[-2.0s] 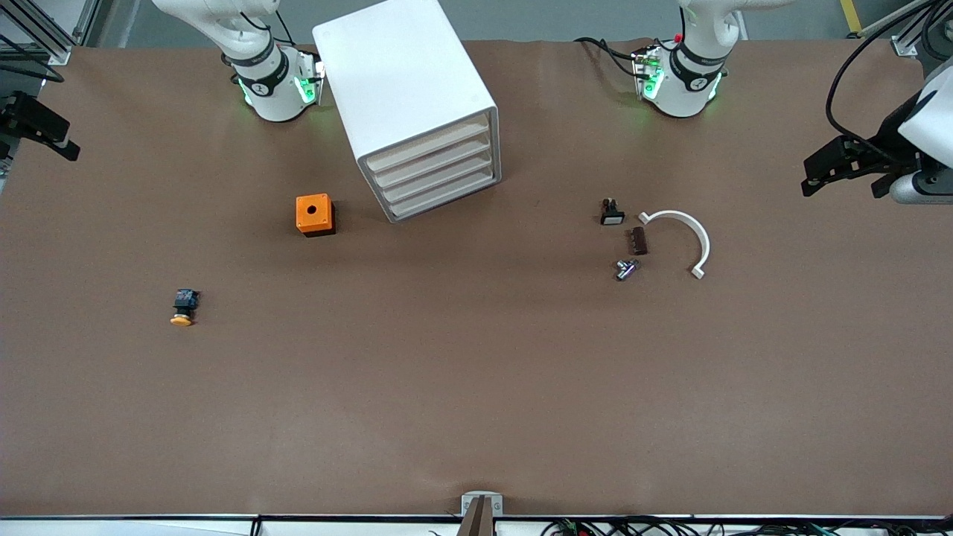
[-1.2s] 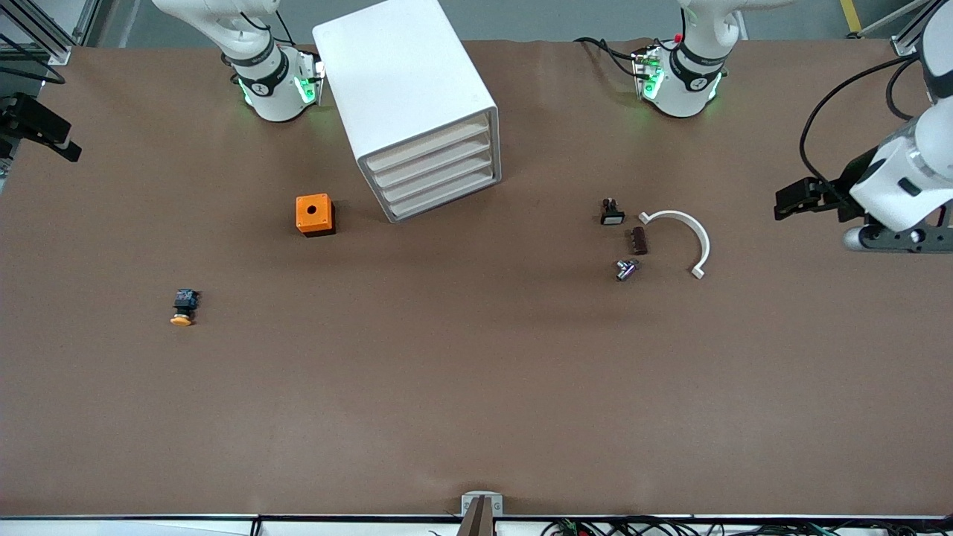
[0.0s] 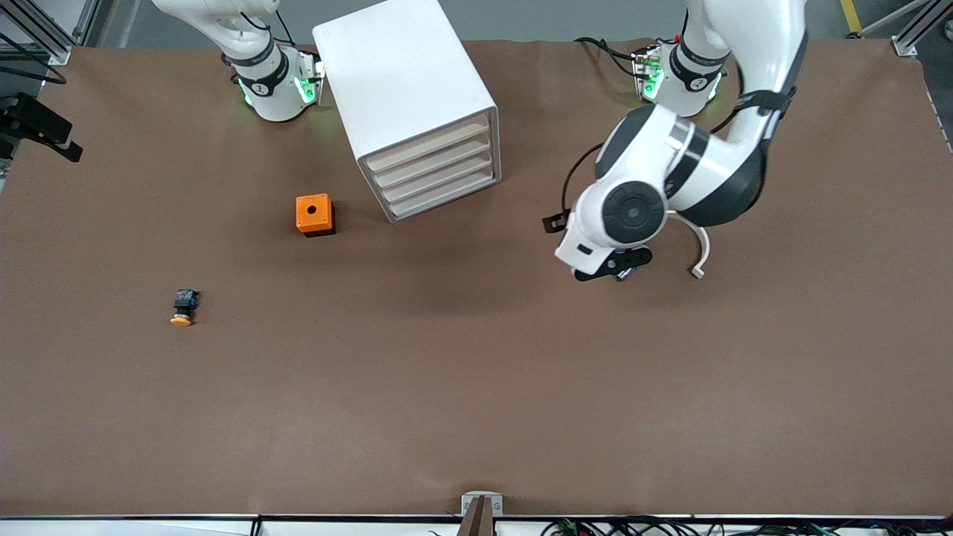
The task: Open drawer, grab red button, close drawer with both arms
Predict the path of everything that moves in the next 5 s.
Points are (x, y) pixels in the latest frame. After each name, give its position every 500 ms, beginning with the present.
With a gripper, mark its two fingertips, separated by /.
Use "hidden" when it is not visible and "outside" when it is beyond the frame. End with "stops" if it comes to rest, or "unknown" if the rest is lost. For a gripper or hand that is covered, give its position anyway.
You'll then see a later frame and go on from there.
robot's left gripper: (555, 220)/(600, 206) (499, 224)/(532, 195) (475, 226)/(492, 187) (476, 222)/(482, 186) (473, 201)/(475, 171) (478, 188)/(479, 159) (475, 168)/(475, 152) (472, 152)/(473, 138) (469, 138)/(470, 128) stops
robot's right gripper: (13, 153)/(77, 156) (10, 154)/(75, 157) (8, 153)/(73, 157) (7, 154)/(72, 158) (7, 154)/(72, 158) (20, 168)/(83, 172) (36, 205)/(96, 210) (55, 231)/(110, 237) (75, 232)/(130, 246) (112, 227)/(157, 251) (185, 231)/(222, 261)

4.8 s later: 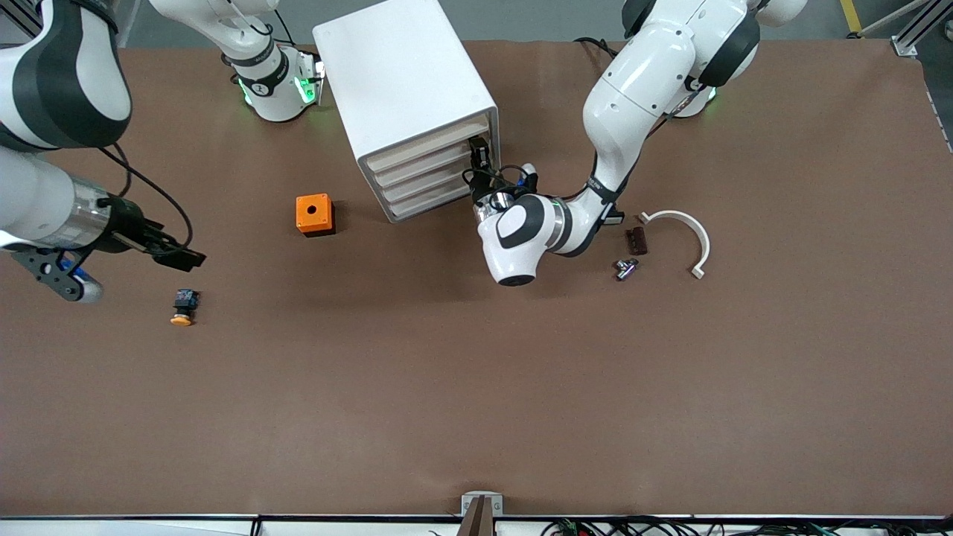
white drawer: (414, 109) (415, 113) (425, 137) (434, 161) (443, 184) stops
red push button with black body: hidden hidden (438, 161) (447, 181) (459, 204) (462, 208) (462, 208) (462, 208) (462, 208) (451, 209) (403, 225)
robot's left gripper: (470, 135)/(470, 132) (472, 140)/(472, 137) (476, 157)/(476, 154) (484, 183)/(484, 180) (493, 207)/(493, 203) (495, 217)/(494, 209) (493, 243)/(497, 215) (497, 258)/(507, 225) (497, 274)/(514, 236) (484, 287)/(508, 249) (487, 295)/(517, 266)
robot's right gripper: (160, 231)/(199, 259) (239, 235)/(272, 268) (307, 230)/(332, 267) (350, 226)/(369, 266) (393, 213)/(411, 252) (433, 207)/(452, 244) (452, 192)/(474, 226) (460, 184)/(484, 216) (456, 185)/(480, 214) (460, 192)/(472, 206) (395, 214)/(410, 228)

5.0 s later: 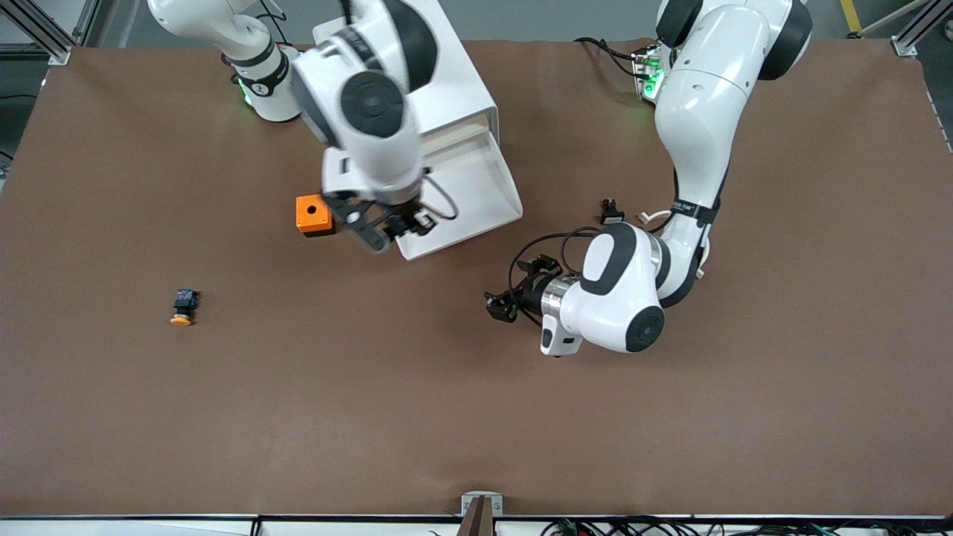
white drawer: (445, 189) (445, 189) (445, 189) (445, 189) (445, 189) (444, 187) (437, 168) (431, 152) (425, 140) (422, 131) (421, 125)
red push button with black body: (408, 223) (247, 281) (207, 296) (224, 302) stops
robot's left gripper: (487, 295)/(517, 266) (481, 297)/(518, 277) (464, 288)/(505, 274) (455, 282)/(497, 269) (448, 267)/(489, 256) (443, 253)/(484, 243) (441, 229)/(481, 221) (431, 212)/(471, 203) (420, 197)/(459, 186) (412, 189)/(451, 176) (414, 190)/(452, 177)
robot's right gripper: (398, 212)/(414, 227) (240, 254)/(260, 262) (202, 277)/(221, 278) (220, 289)/(237, 290) (220, 290)/(236, 292) (221, 287)/(241, 289) (209, 285)/(245, 290) (178, 273)/(219, 278) (134, 260)/(180, 266) (54, 226)/(108, 225) (57, 226)/(116, 228)

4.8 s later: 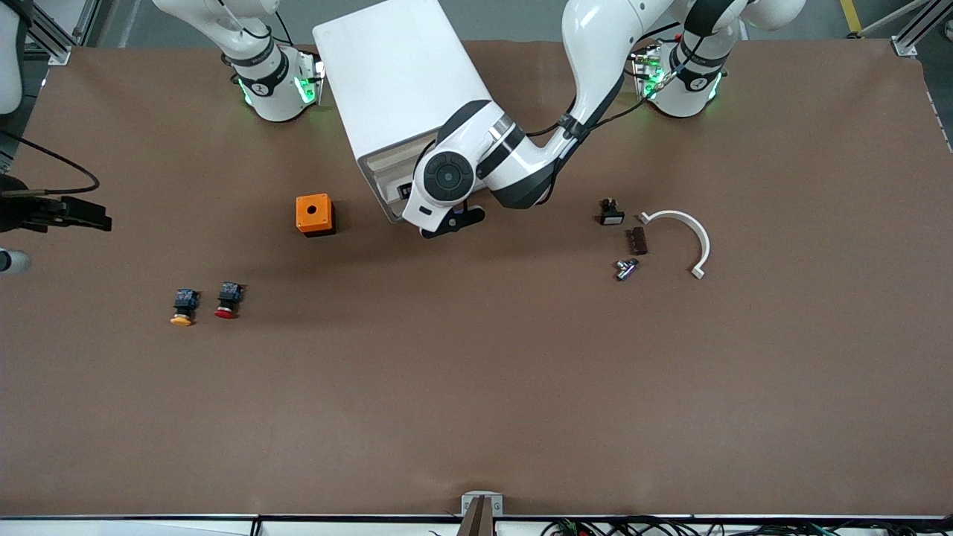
white drawer: (421, 128) (420, 122) (418, 118) (416, 114) stops
robot's left gripper: (413, 188)/(451, 175) (417, 195)/(455, 181) (417, 191)/(455, 178) (411, 184)/(449, 169) (410, 181)/(447, 167) (410, 185)/(448, 171) (443, 229)/(484, 212) (559, 226)/(610, 213) (705, 199)/(760, 198) (753, 185)/(810, 185) (752, 184)/(809, 184)
robot's right gripper: (49, 226)/(108, 225) (39, 215)/(101, 219) (29, 192)/(92, 195) (16, 187)/(81, 190) (16, 176)/(79, 175) (6, 154)/(69, 154) outside/(58, 152) outside/(55, 152) (1, 151)/(65, 152) stops

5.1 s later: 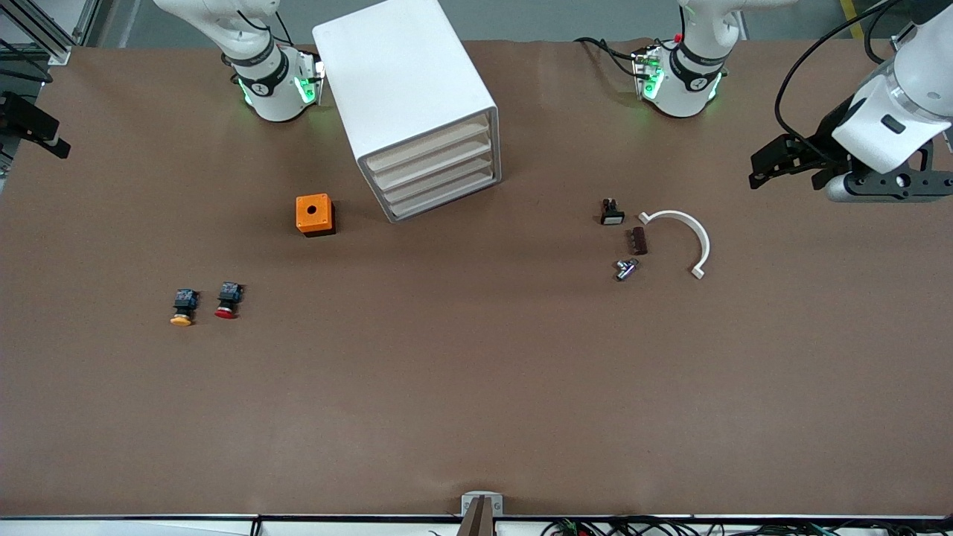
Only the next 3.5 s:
robot's left gripper: (753, 184)/(811, 184) (784, 183)/(846, 181) (796, 181)/(859, 180) (799, 178)/(863, 177) (800, 177)/(865, 177) (800, 178)/(865, 177) (793, 189)/(855, 188) (799, 194)/(863, 194)

